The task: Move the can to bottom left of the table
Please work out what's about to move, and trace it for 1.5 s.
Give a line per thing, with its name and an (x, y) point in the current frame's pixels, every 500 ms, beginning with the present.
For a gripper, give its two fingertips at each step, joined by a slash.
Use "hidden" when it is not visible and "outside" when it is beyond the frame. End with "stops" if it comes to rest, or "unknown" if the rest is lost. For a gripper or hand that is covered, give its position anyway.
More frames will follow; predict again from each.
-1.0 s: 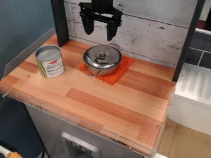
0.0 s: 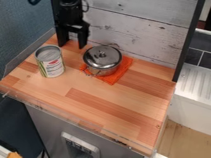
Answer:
tin can with white and green label: (50, 61) (47, 64) (37, 75) (32, 81)
black robot gripper: (62, 44)/(81, 48) (56, 53)/(73, 60) (50, 63)/(67, 69) (46, 58)/(65, 64)

